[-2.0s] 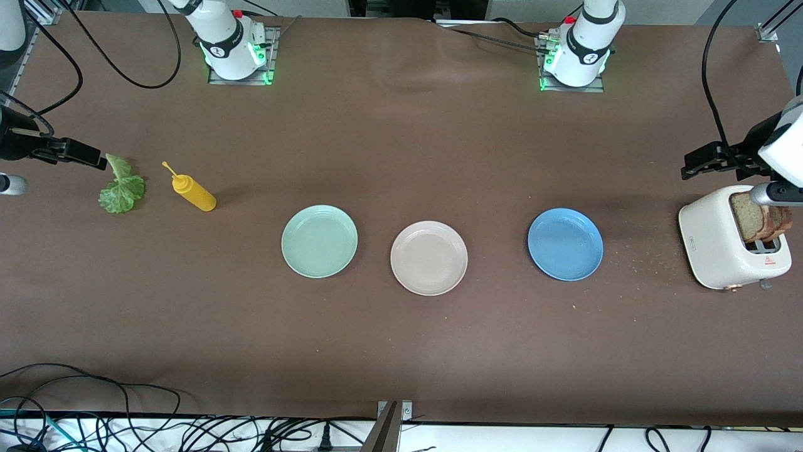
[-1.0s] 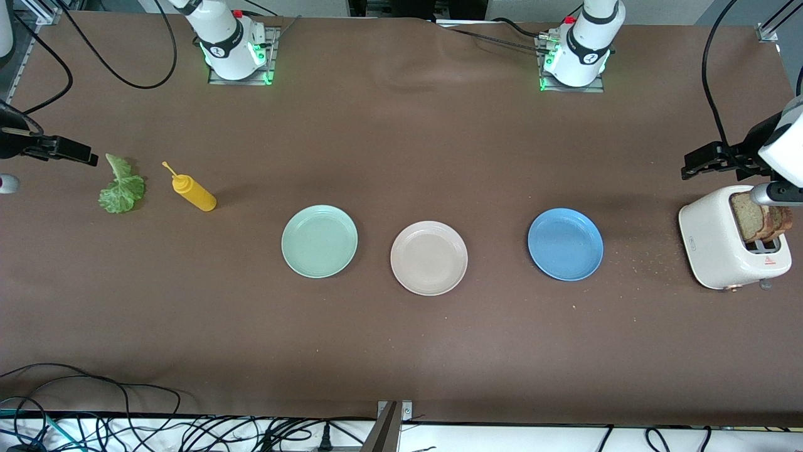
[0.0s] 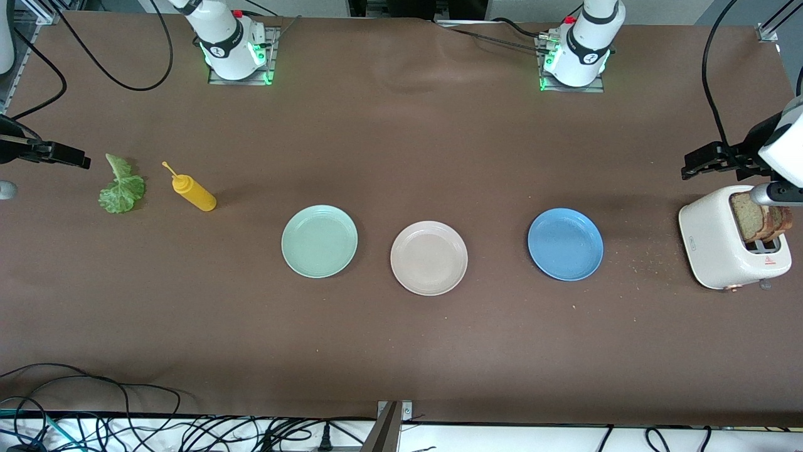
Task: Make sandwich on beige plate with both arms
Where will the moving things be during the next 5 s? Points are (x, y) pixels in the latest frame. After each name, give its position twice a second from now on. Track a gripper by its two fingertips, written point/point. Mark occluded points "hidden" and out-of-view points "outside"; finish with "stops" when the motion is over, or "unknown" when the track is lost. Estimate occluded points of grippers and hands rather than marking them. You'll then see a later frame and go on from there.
robot's left gripper: (682, 175)/(733, 177) (682, 175)/(733, 177) (682, 175)/(733, 177) (682, 175)/(733, 177) (682, 175)/(733, 177) (692, 186)/(740, 184) (700, 204)/(741, 198) (722, 208)/(765, 200) (740, 212)/(784, 205) (740, 227)/(783, 221) (733, 229)/(771, 224)

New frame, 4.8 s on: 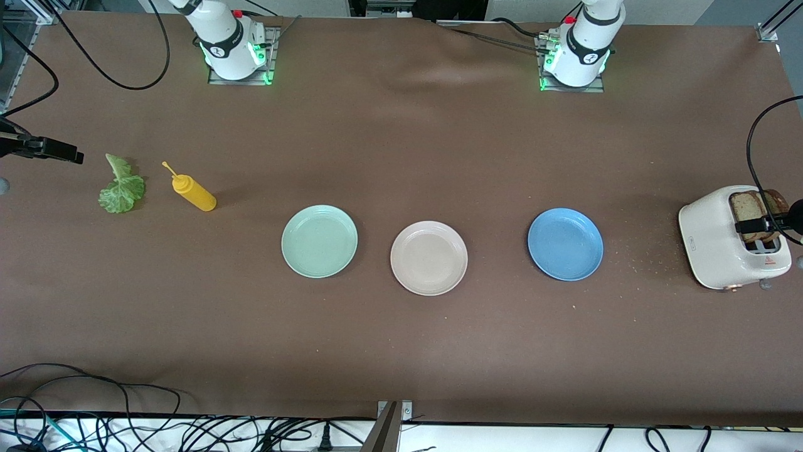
light bread slice: (744, 217) (744, 217) (747, 216) (758, 217) (732, 209) (623, 213) (518, 219) (455, 232) (439, 248) (431, 251) (427, 252)
robot's left gripper: (737, 229)/(778, 223) (730, 228)/(757, 225) (751, 221)/(758, 220) (768, 218)/(774, 218) (743, 209)/(748, 210) (618, 218)/(621, 218) (534, 224)/(536, 224) (463, 240)/(466, 240) (449, 252)/(451, 251) (437, 254)/(440, 253) (436, 255)/(438, 255)

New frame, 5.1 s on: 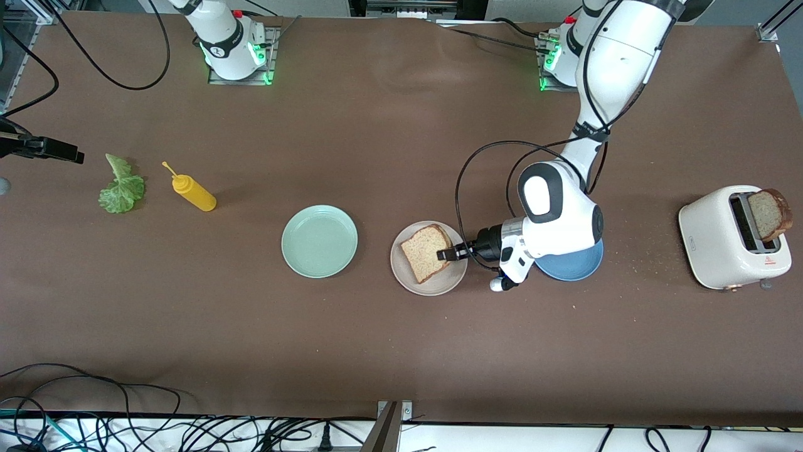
robot's left gripper: (436, 256)/(438, 255) (433, 259)/(446, 255) (439, 264)/(460, 258) (471, 263)/(496, 261) (527, 256)/(557, 256) (594, 254)/(628, 253) (646, 247)/(687, 247) (681, 206)/(729, 206) (684, 167)/(734, 169) (690, 160)/(741, 163) (698, 158)/(751, 164)

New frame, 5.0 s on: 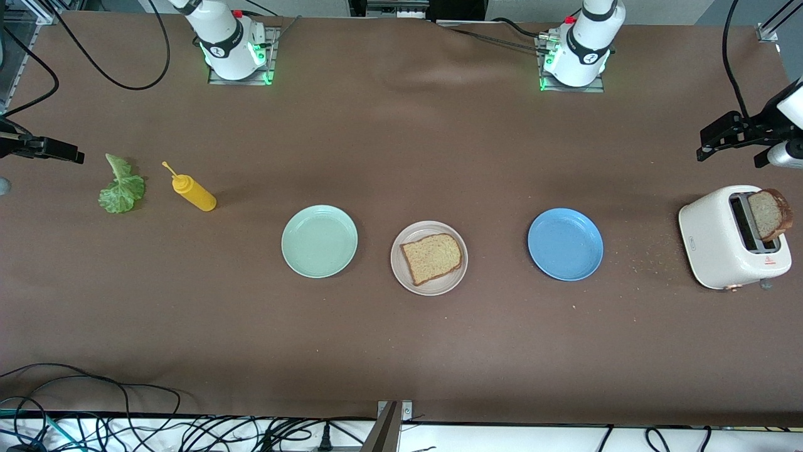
green lettuce leaf: (122, 187) (122, 187) (122, 187) (122, 187) (122, 187) (122, 187) (122, 187) (105, 191) (86, 196) (98, 203) (149, 210)
robot's left gripper: (698, 158)/(750, 164) (702, 162)/(756, 168) (705, 163)/(760, 169) stops
robot's right gripper: (35, 153)/(81, 159) (35, 153)/(81, 159) (34, 153)/(79, 158) (41, 175)/(82, 178) (73, 180)/(107, 184) (95, 166)/(126, 171) (104, 166)/(132, 170) (117, 169)/(123, 169) (96, 172)/(98, 172) (81, 168)/(82, 168) (150, 179)/(151, 179)

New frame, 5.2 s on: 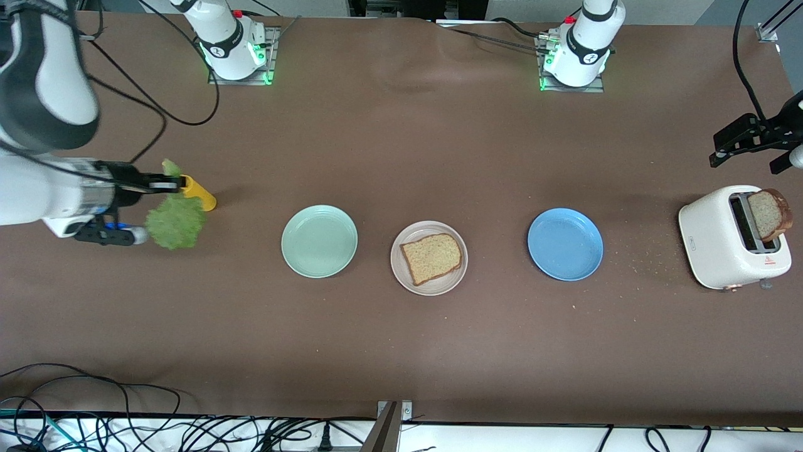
green lettuce leaf: (176, 212) (278, 218) (346, 234) (393, 241) (424, 233) (436, 244) (433, 259) stops
robot's right gripper: (181, 181)/(182, 181) (288, 189)/(289, 190) (350, 211)/(351, 212) (376, 215)/(378, 215) (391, 225)/(392, 224) (408, 246)/(409, 245) (404, 264)/(405, 263) (409, 263)/(412, 257) (397, 272)/(411, 246) (339, 266)/(366, 237) (200, 233)/(239, 209)

